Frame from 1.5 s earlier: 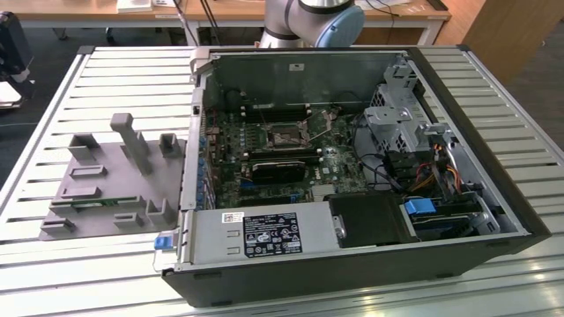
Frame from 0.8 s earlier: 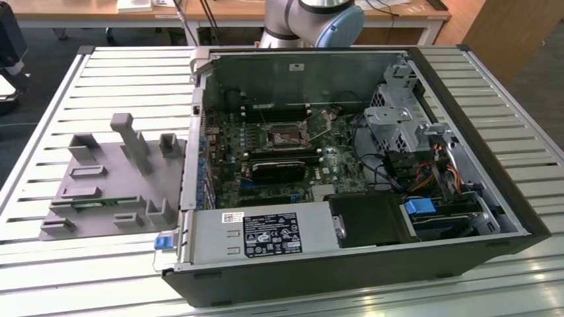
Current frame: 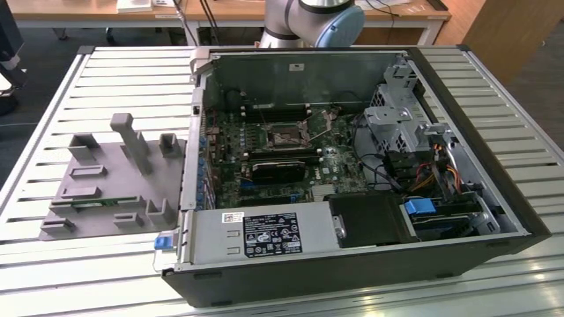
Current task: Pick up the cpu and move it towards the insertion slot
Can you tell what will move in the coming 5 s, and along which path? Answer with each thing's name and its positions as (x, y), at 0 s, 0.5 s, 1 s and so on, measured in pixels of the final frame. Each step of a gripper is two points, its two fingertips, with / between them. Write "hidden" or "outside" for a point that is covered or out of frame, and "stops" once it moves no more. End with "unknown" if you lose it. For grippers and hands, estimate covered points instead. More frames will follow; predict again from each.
silver CPU chip: (0, 82) (1, 82) (2, 82) (8, 82) (14, 82) (20, 82) (27, 82) (35, 82) (44, 81) (52, 81) (60, 81)
gripper: (20, 83)/outside (21, 83)/outside (27, 83)/outside (33, 83)/outside (38, 83)/outside (45, 83)/(8, 86) (54, 82)/(16, 86) (61, 82)/(24, 85) (69, 82)/(32, 85) (76, 82)/(39, 85) (85, 82)/(48, 85)

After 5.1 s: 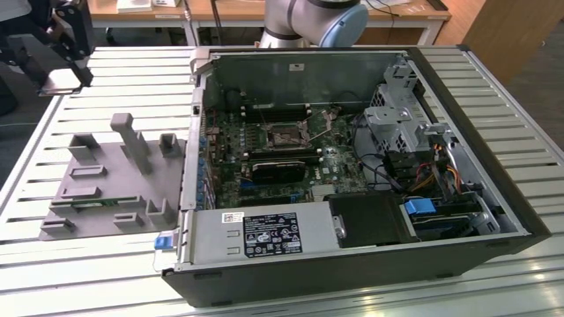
silver CPU chip: (62, 81) (70, 81) (78, 81) (86, 80) (94, 80) (104, 80) (113, 80) (122, 80) (129, 80) (137, 79) (148, 79)
gripper: (87, 82)/(50, 85) (95, 81)/(59, 84) (103, 81)/(67, 84) (111, 81)/(75, 84) (119, 81)/(83, 84) (129, 80)/(93, 83) (138, 80)/(102, 83) (145, 80)/(110, 83) (151, 80)/(116, 83) (159, 80)/(124, 83) (169, 79)/(134, 82)

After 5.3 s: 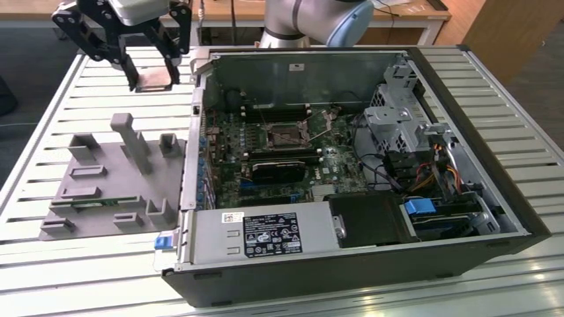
silver CPU chip: (154, 79) (165, 79) (176, 78) (187, 77) (197, 77) (207, 77) (218, 77) (226, 77) (234, 76) (242, 76) (251, 76)
gripper: (176, 79)/(141, 82) (187, 79)/(153, 82) (197, 79)/(163, 82) (207, 79)/(173, 81) (217, 78)/(184, 81) (227, 78)/(194, 81) (237, 78)/(204, 81) (246, 78)/(213, 80) (253, 77)/(220, 80) (261, 77)/(228, 80) (270, 77)/(237, 80)

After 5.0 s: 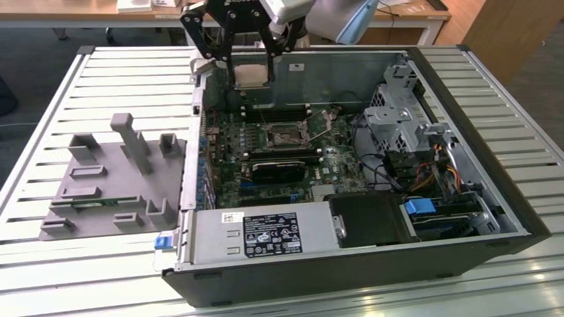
silver CPU chip: (251, 76) (260, 76) (269, 76) (279, 76) (287, 76) (294, 77) (299, 77) (304, 77) (309, 77) (314, 78) (317, 79)
gripper: (270, 77)/(237, 80) (278, 77)/(246, 80) (287, 77)/(255, 80) (296, 77)/(264, 80) (304, 78)/(272, 80) (310, 78)/(279, 81) (316, 78)/(285, 81) (321, 79)/(290, 82) (325, 79)/(295, 82) (329, 80)/(299, 82) (332, 80)/(302, 83)

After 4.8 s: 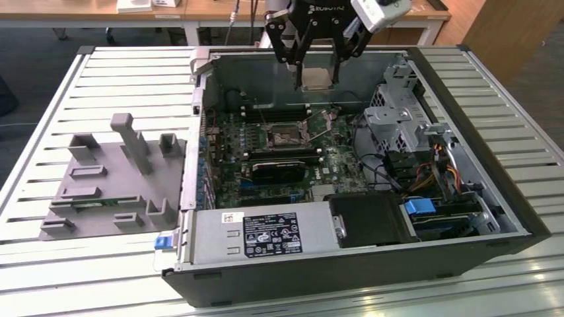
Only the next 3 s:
silver CPU chip: (316, 78) (317, 79) (316, 77) (314, 73) (311, 69) (308, 64) (307, 62)
gripper: (331, 80)/(301, 83) (333, 81)/(303, 83) (332, 79)/(303, 82) (329, 74)/(301, 77) (326, 70)/(299, 72) (323, 66)/(296, 68) (320, 63)/(294, 65)

